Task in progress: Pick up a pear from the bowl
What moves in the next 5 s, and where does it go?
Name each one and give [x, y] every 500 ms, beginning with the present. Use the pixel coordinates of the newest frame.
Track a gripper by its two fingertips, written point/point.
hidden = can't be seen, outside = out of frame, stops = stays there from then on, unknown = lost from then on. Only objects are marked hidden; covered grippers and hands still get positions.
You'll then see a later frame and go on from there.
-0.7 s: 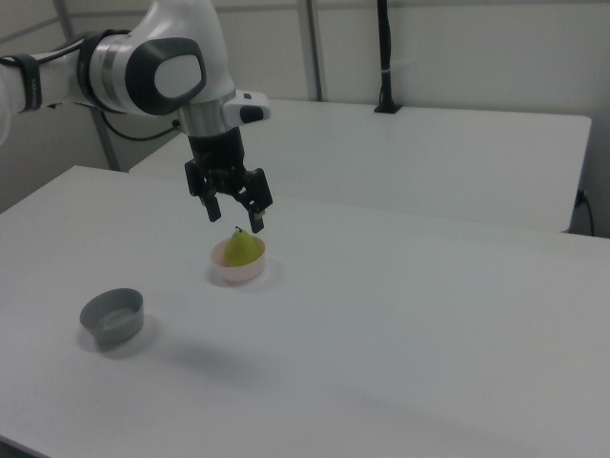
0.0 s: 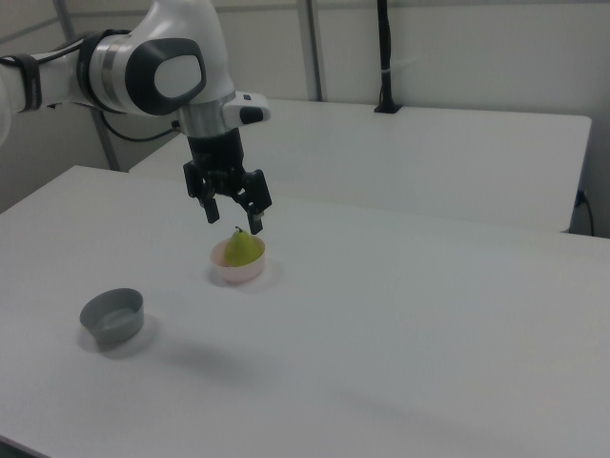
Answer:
green pear: [242, 251] [242, 251] [242, 251] [242, 251] [243, 251] [244, 247] [245, 239] [245, 229] [246, 198] [248, 232] [251, 274]
gripper: [257, 230]/[218, 221] [258, 232]/[218, 222] [261, 225]/[221, 218] [251, 214]/[214, 208] [255, 227]/[221, 222] [257, 248]/[224, 244] [256, 250]/[230, 247] [255, 228]/[230, 226] [257, 193]/[229, 189] [264, 222]/[232, 219] [265, 262]/[231, 259]

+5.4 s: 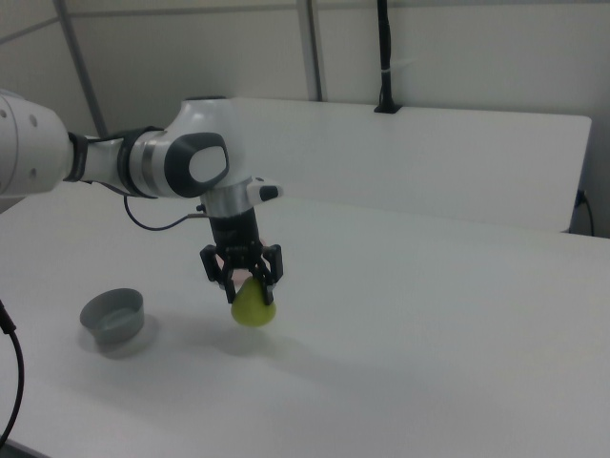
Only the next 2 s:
green pear: [253, 303] [255, 317] [257, 330] [258, 338] [258, 338]
gripper: [269, 300]/[236, 300] [274, 315]/[240, 315] [280, 316]/[236, 316] [280, 284]/[236, 285] [253, 228]/[208, 224]

